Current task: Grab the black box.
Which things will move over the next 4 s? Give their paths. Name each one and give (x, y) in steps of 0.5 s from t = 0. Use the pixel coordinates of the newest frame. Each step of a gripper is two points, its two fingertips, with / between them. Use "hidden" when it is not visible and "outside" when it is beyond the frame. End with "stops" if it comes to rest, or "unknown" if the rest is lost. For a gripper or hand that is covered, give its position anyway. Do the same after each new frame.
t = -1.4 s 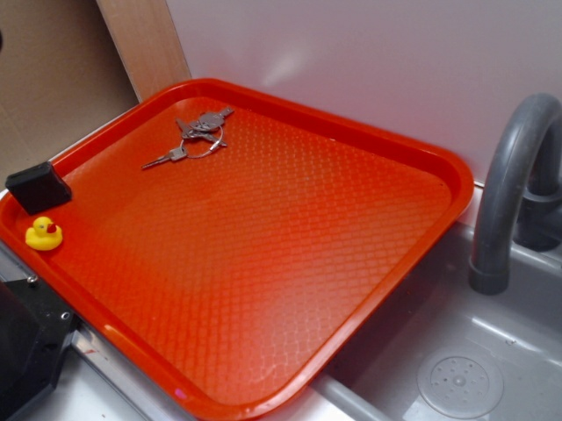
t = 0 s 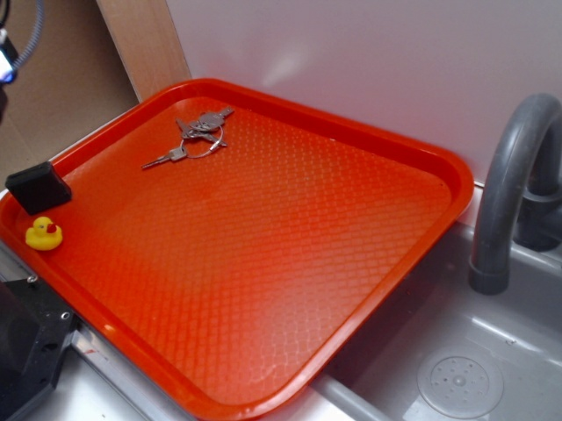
black box: (39, 188) (39, 188) (39, 188) (39, 188) (39, 188) (39, 188) (32, 189) (46, 108) (102, 47)
black robot gripper: outside outside outside (27, 180)/(3, 153) (41, 210)/(15, 175) (57, 220)/(28, 186) (56, 218)/(31, 191) (88, 129)/(53, 101) (152, 60)/(111, 39)

